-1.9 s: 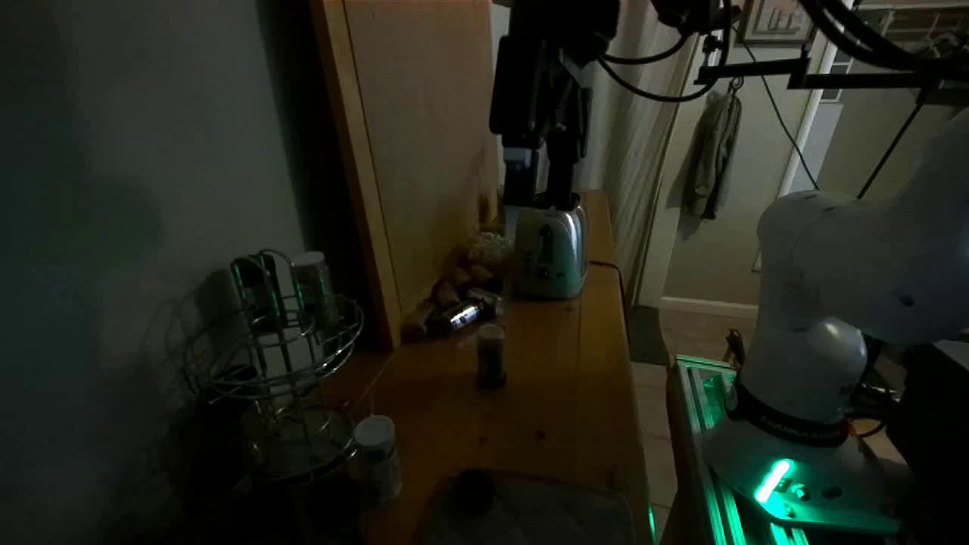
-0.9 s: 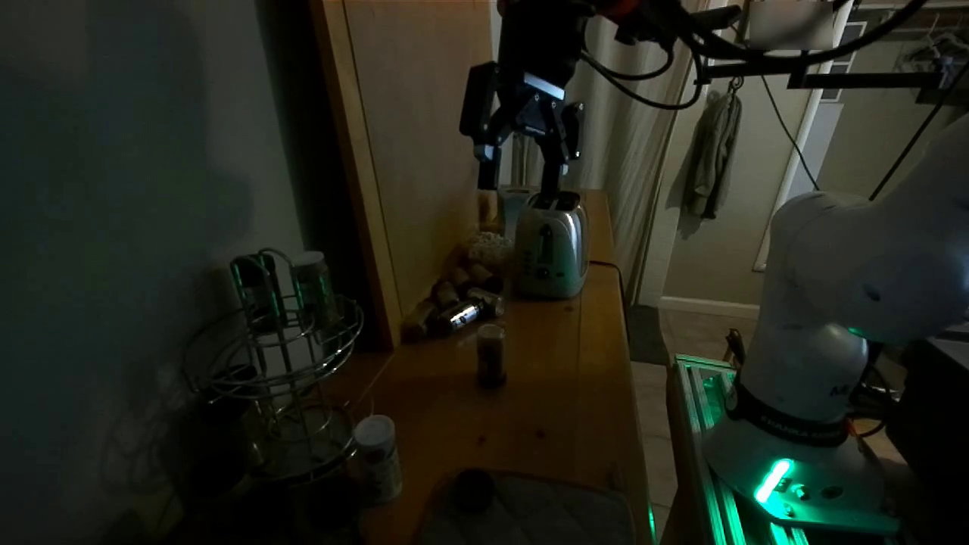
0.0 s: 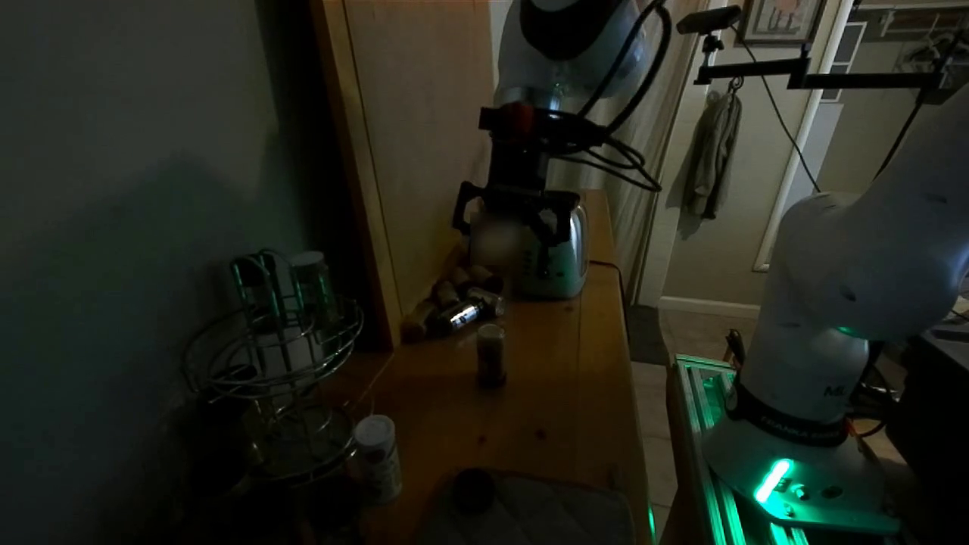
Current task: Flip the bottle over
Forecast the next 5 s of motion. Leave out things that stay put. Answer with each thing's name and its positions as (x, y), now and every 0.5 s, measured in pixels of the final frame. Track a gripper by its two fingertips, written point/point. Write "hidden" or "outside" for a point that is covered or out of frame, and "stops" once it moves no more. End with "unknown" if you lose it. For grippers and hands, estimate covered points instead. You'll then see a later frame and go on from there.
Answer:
gripper: (538, 274)/(475, 267) (538, 304)/(479, 296) (537, 326)/(480, 319) (528, 337)/(475, 327) (518, 342)/(467, 331) (516, 346)/(466, 336) (516, 353)/(468, 344) (515, 358)/(468, 349) (512, 360)/(465, 353) (513, 367)/(466, 362) (499, 372)/(474, 370)

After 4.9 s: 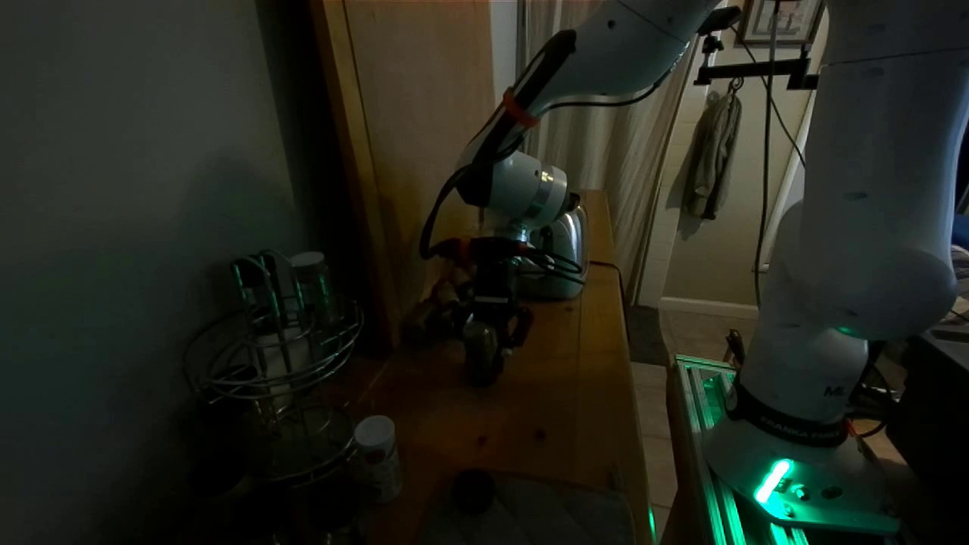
gripper: (499, 372)/(474, 370) (503, 372)/(478, 371) (512, 369)/(486, 370) (515, 354)/(490, 354) (509, 343)/(485, 343) (491, 347)/(467, 346) (505, 338)/(461, 337) (504, 337)/(458, 335) (497, 342)/(450, 335) (497, 345)/(449, 335) (503, 354)/(456, 347)

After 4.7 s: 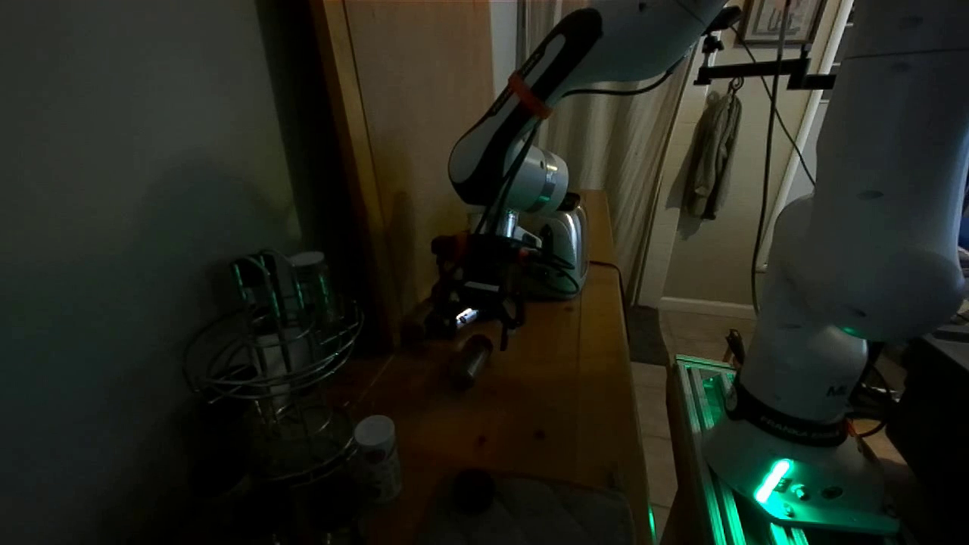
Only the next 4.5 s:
small spice bottle with dark cap: (471, 362) (471, 361) (471, 360) (471, 360) (472, 360) (478, 360) (482, 359) (485, 349) stops
gripper: (503, 349)/(455, 341) (501, 358)/(458, 351) (497, 356)/(459, 349) (489, 355)/(465, 350) (491, 350)/(467, 346) (497, 341)/(472, 337) (500, 334)/(473, 330) (502, 330)/(475, 326) (504, 329)/(474, 325) (515, 318)/(462, 312)

